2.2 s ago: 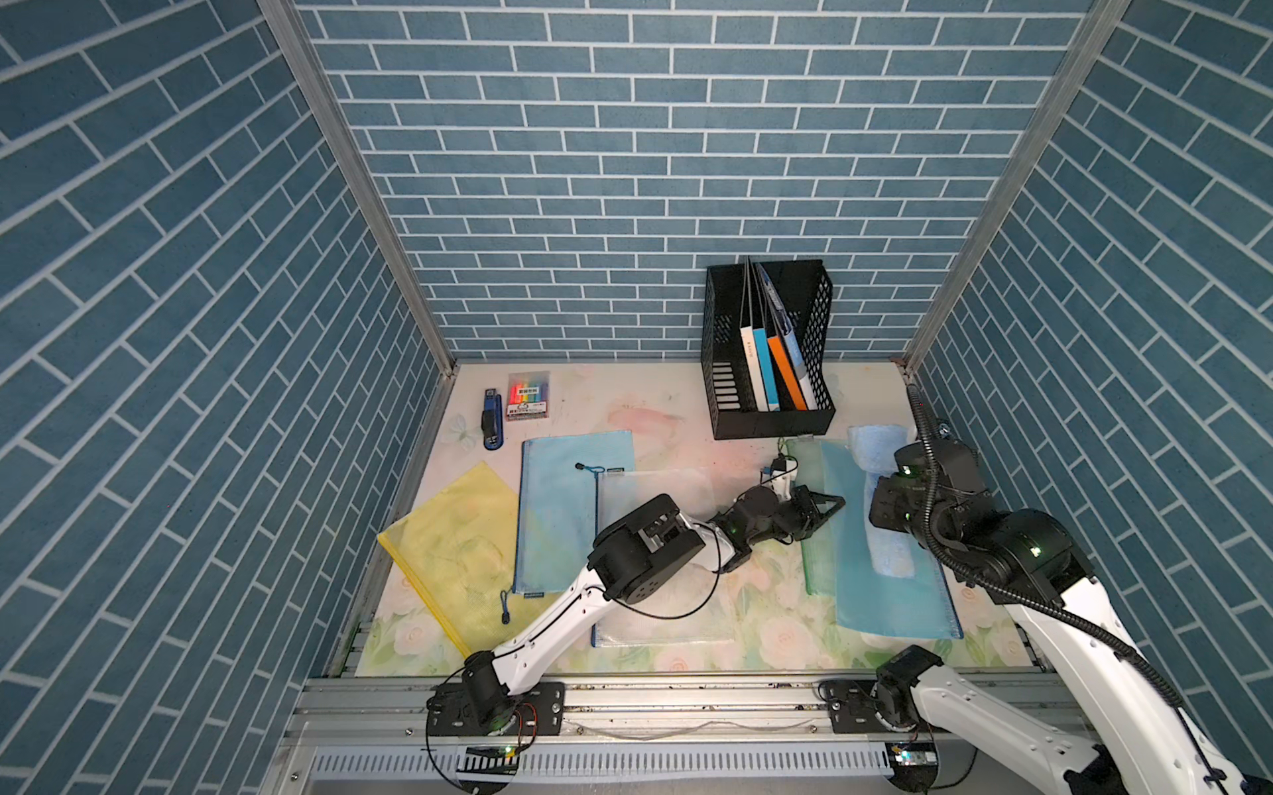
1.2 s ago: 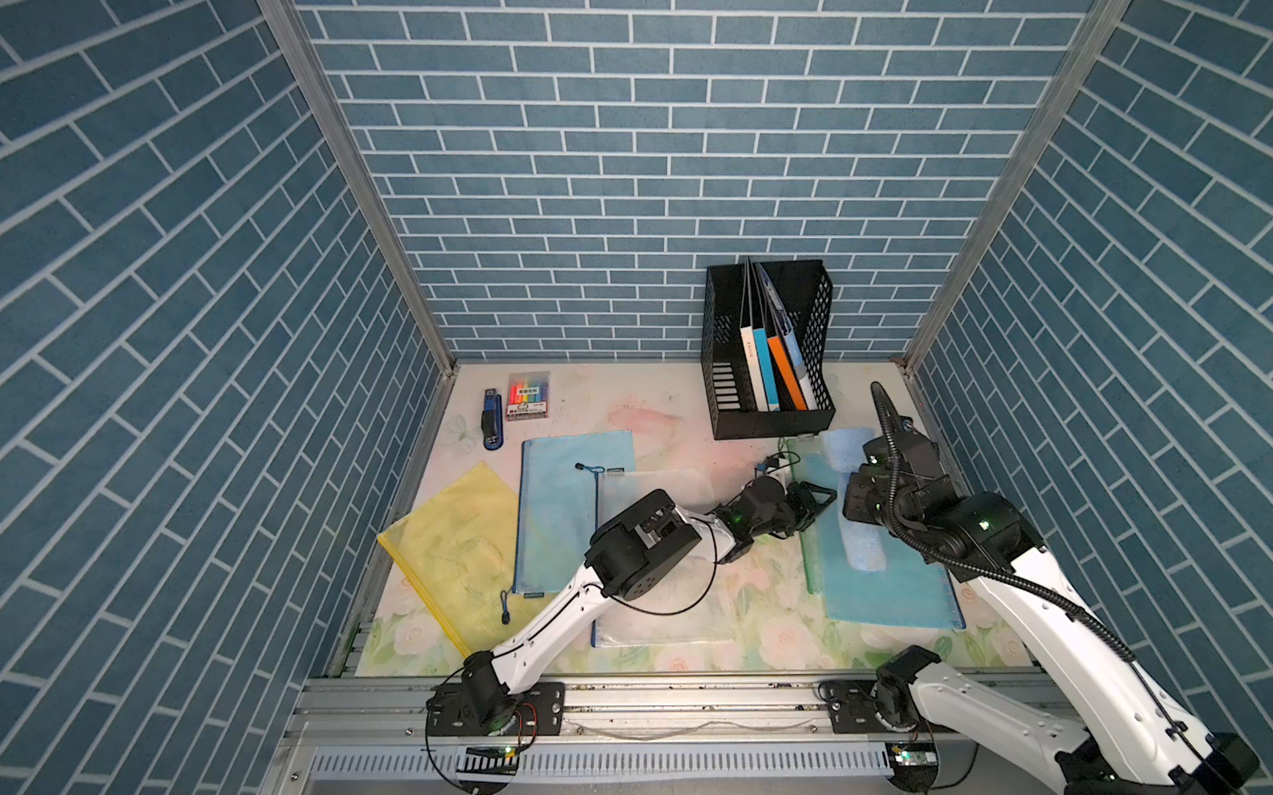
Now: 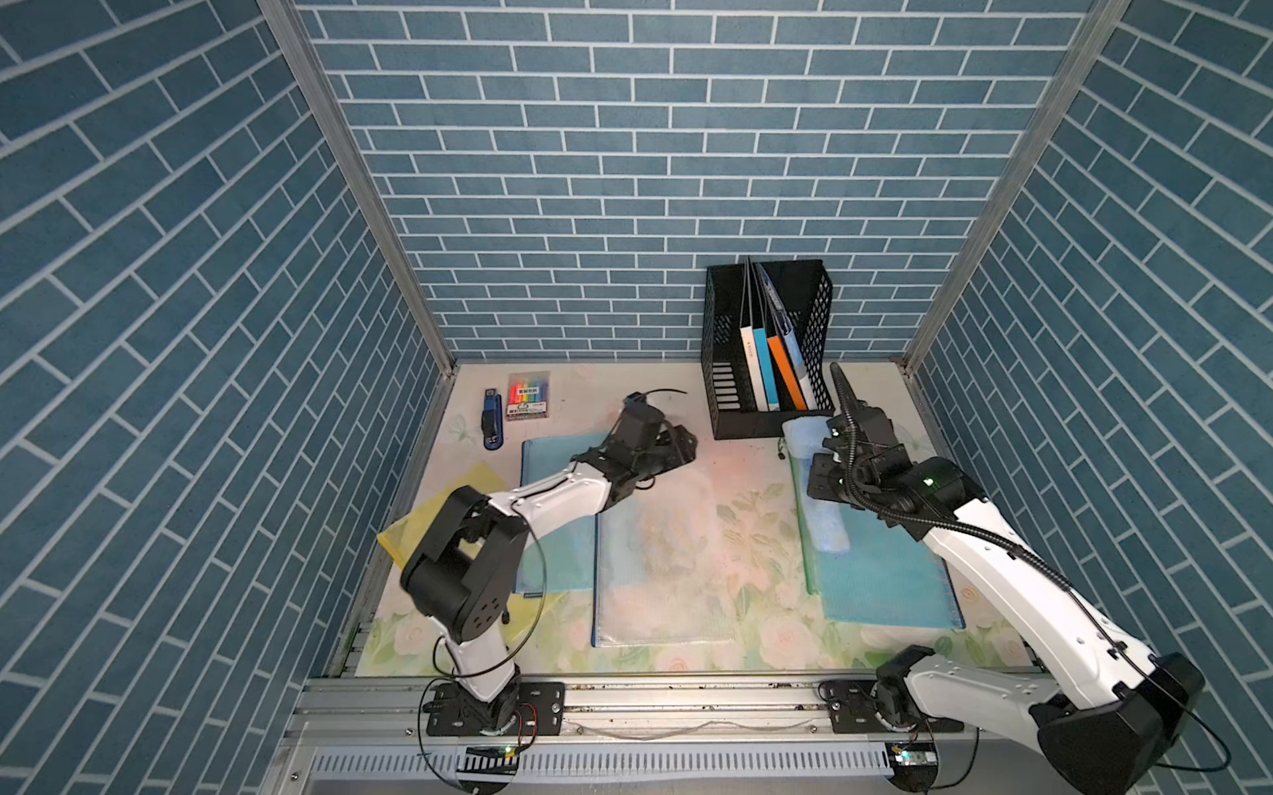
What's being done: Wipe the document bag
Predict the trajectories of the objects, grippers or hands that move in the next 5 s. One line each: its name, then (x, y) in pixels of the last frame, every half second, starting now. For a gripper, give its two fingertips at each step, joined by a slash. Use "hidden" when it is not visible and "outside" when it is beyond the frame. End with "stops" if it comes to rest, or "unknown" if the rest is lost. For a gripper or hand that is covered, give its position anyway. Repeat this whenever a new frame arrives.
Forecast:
light blue cloth: (818, 483) (724, 521) (706, 537) (703, 539) (694, 542) (681, 547) (672, 551) (672, 551) (645, 536) (683, 520) (653, 523)
robot's left gripper: (668, 453)/(696, 441) (584, 505)/(614, 490) (591, 514)/(618, 501) (605, 520)/(616, 514) (607, 518)/(610, 516) (595, 523)/(609, 515) (603, 509)/(611, 504) (601, 518)/(606, 515) stops
robot's right gripper: (819, 473)/(820, 473) (718, 506)/(719, 506) (691, 529)/(692, 529) (685, 531)/(686, 531) (664, 530)/(665, 530) (657, 540)/(658, 540) (656, 541)/(657, 540) (656, 540)/(657, 540) (627, 520)/(628, 520) (661, 517)/(661, 517) (652, 508)/(653, 508)

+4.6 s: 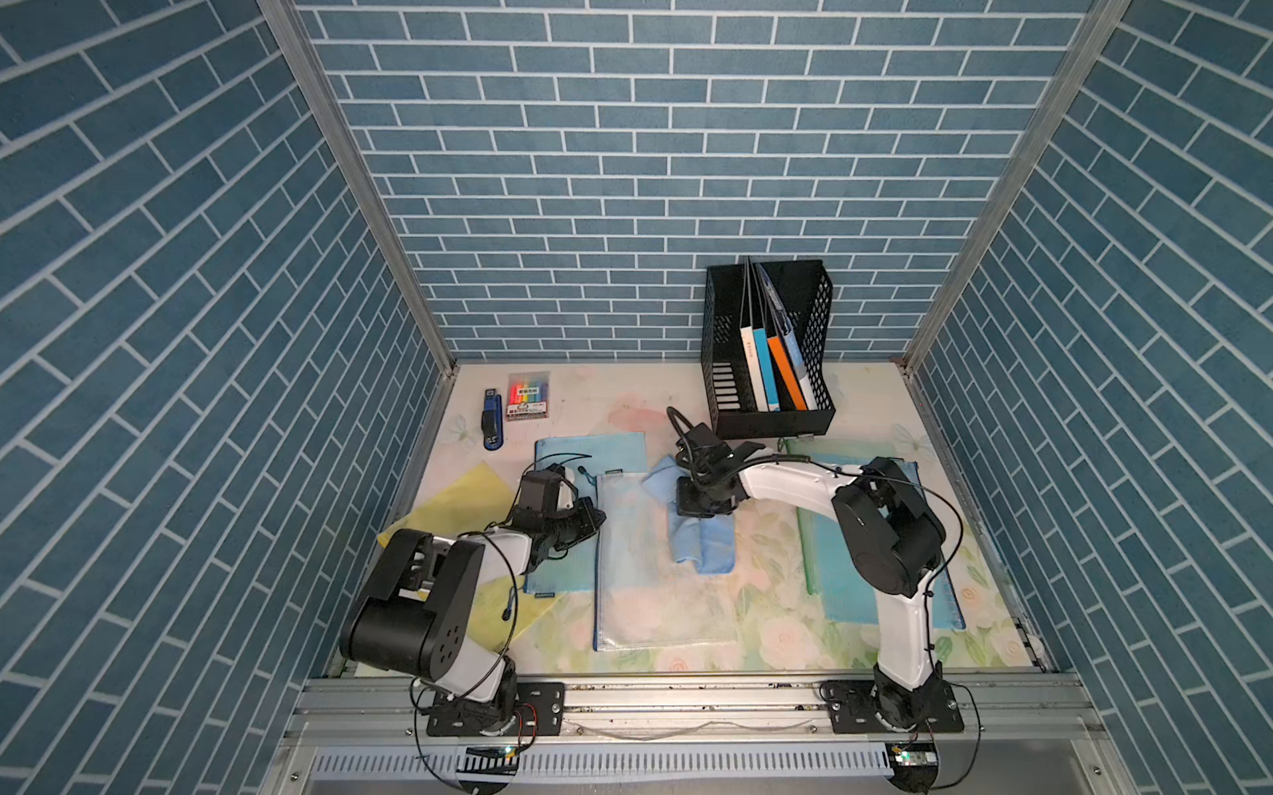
light blue cloth: (694, 517) (643, 525) (671, 521) (700, 518) (672, 528) (669, 545) (669, 552) (706, 539) (677, 557) (662, 576) (664, 584)
robot's right gripper: (685, 511)/(686, 511) (619, 514)/(620, 514) (676, 515)/(677, 515) (653, 518)/(654, 518) (668, 522)/(669, 522) (662, 528)/(663, 528) (636, 554)/(637, 554) (691, 529)/(692, 529) (621, 569)/(622, 569) (708, 543)/(709, 543) (625, 580)/(626, 580)

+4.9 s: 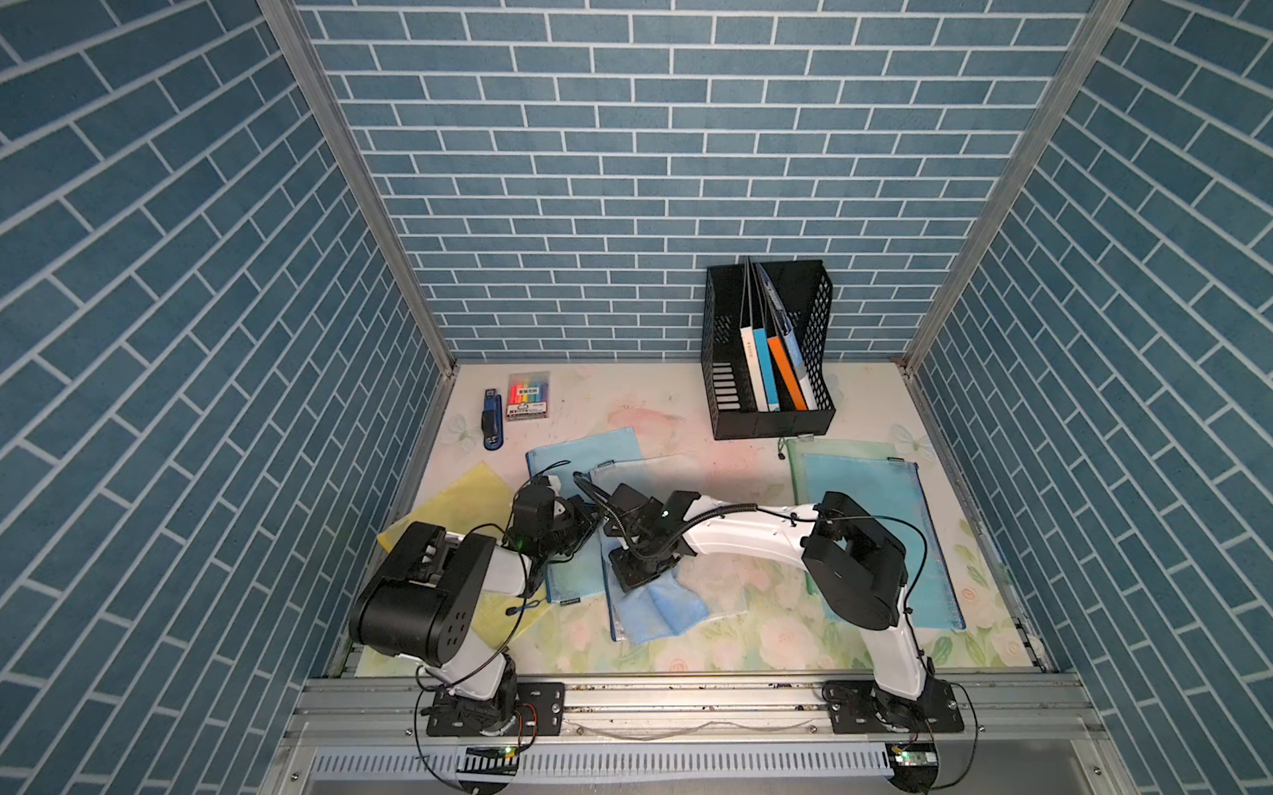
light blue cloth: (650, 590) (717, 560) (677, 562) (678, 582) (715, 584) (697, 588) (657, 603) (678, 608) (736, 569) (718, 510) (744, 491)
clear document bag with blue zipper: (670, 543) (675, 538) (672, 535) (673, 532) (676, 531) (675, 531) (672, 531) (672, 532) (678, 529) (666, 530) (640, 512)
robot's left gripper: (604, 509)/(605, 508) (605, 508)/(605, 507) (605, 502)/(605, 501) (604, 497)/(605, 496) (605, 500)/(605, 499) (605, 500)/(605, 499) (605, 501)/(605, 500) (607, 499)/(608, 498) (607, 497)/(608, 496) (609, 497)/(610, 496) (592, 453)/(593, 453)
robot's right gripper: (625, 579)/(626, 579) (699, 554)/(700, 554) (671, 547)/(672, 547) (639, 584)/(640, 584) (733, 568)/(734, 568) (648, 582)/(649, 582) (624, 603)/(625, 602) (664, 614)/(665, 613) (729, 563)/(730, 563) (689, 498)/(690, 498) (745, 475)/(746, 474)

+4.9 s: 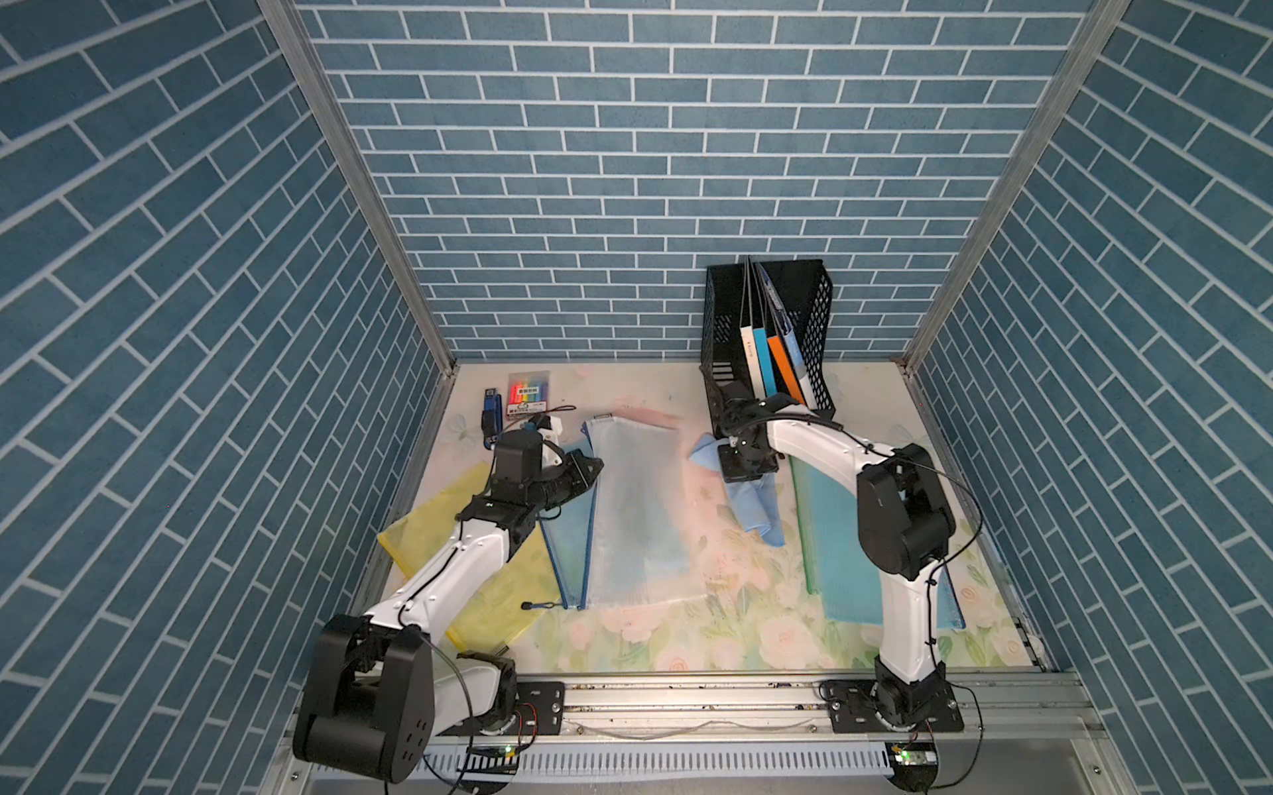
light blue cloth: (742, 489) (752, 499) (761, 510) (784, 509) (801, 526) (805, 524) (778, 530) (750, 545) stops
clear document bag with blue zipper: (642, 511) (632, 517) (622, 524) (652, 517) (668, 520) stops
robot's left gripper: (600, 463)/(601, 463) (545, 403)/(546, 402) (652, 473)/(654, 473) (713, 476)/(714, 476) (738, 498)/(747, 493) (713, 467)/(743, 463) (628, 441)/(669, 444) (627, 472)/(664, 477) (642, 476)/(673, 480) (655, 484)/(674, 485) (658, 478)/(672, 472)
robot's right gripper: (738, 477)/(739, 477) (750, 503)/(751, 503) (750, 500)/(751, 500) (783, 499)/(784, 499) (808, 517)/(809, 517) (809, 516)/(811, 516) (765, 509)/(766, 509) (741, 526)/(742, 525) (737, 543)/(737, 543) stops

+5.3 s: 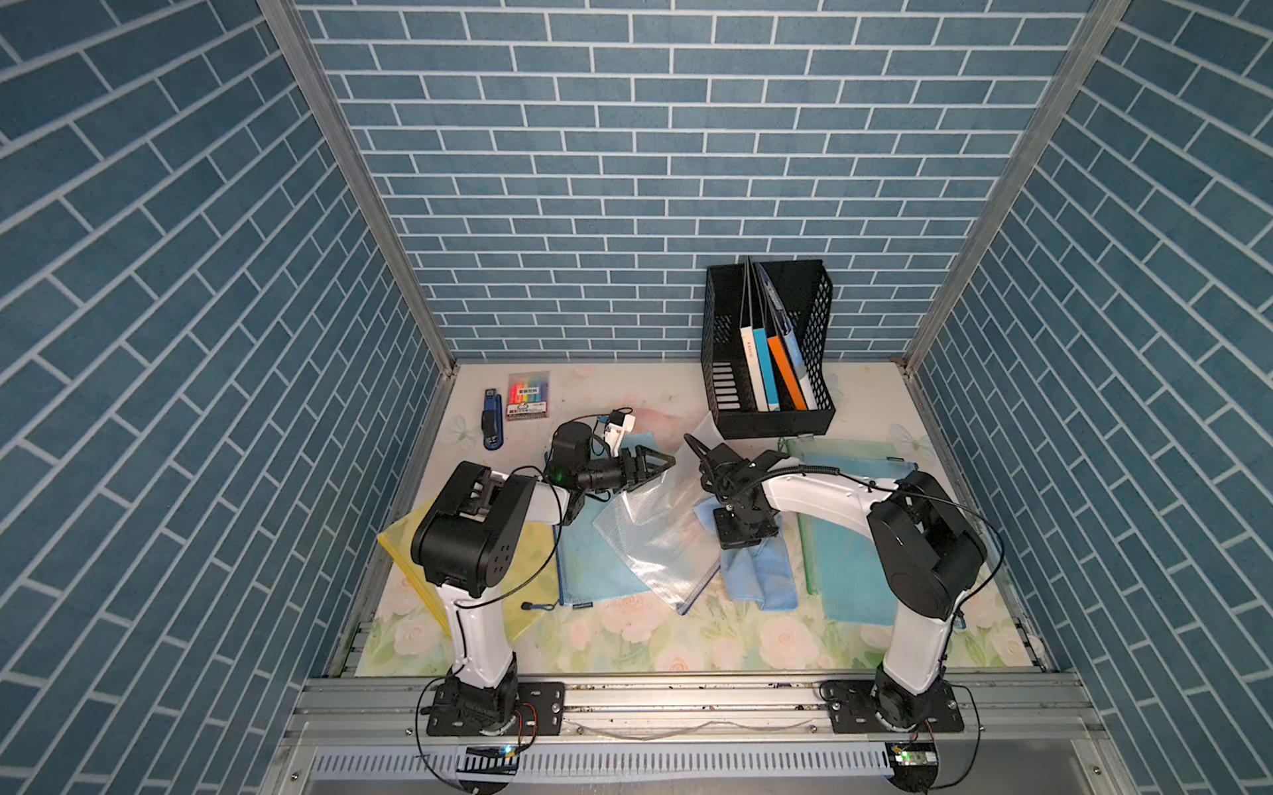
light blue cloth: (750, 555) (750, 555) (750, 555) (750, 555) (750, 555) (750, 555) (747, 553) (727, 547) (704, 552) (710, 525) (669, 515)
clear document bag with blue zipper: (676, 515) (676, 515) (676, 515) (674, 517) (673, 518) (671, 520) (671, 525) (675, 543) (689, 545) stops
robot's left gripper: (662, 469)/(673, 461) (659, 478)/(673, 473) (656, 473)/(675, 475) (672, 452)/(690, 456) (667, 467)/(681, 470) (653, 477)/(664, 479) (655, 480)/(656, 480) (644, 513)/(644, 513) (637, 524)/(638, 524) stops
robot's right gripper: (736, 545)/(737, 545) (735, 545)/(736, 544) (735, 545)/(736, 544) (735, 545)/(736, 544) (735, 545)/(736, 544) (736, 544)/(737, 544) (737, 543)/(738, 542) (697, 532)/(698, 532) (702, 540)/(703, 540) (669, 513)/(670, 513) (647, 509)/(648, 509)

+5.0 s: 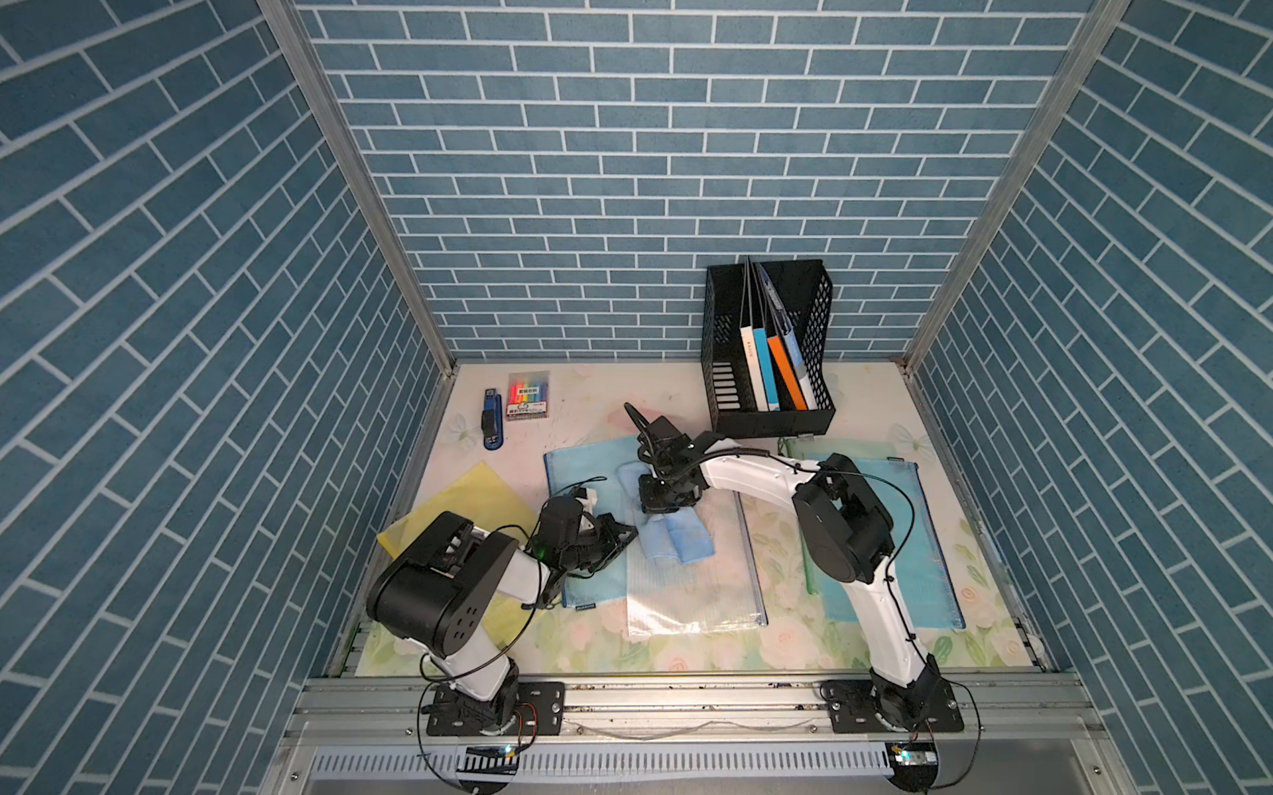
light blue cloth: (666, 515) (728, 505) (730, 507) (733, 510) (702, 520) (684, 531) (719, 535) (687, 551) (717, 547) (688, 561) (709, 565)
robot's right gripper: (652, 509)/(653, 509) (717, 501)/(718, 501) (623, 515)/(624, 515) (725, 501)/(726, 501) (660, 512)/(661, 512) (662, 529)/(663, 529) (725, 518)/(726, 518) (634, 544)/(635, 544) (732, 531)/(733, 531) (642, 549)/(643, 548) (691, 554)/(692, 554)

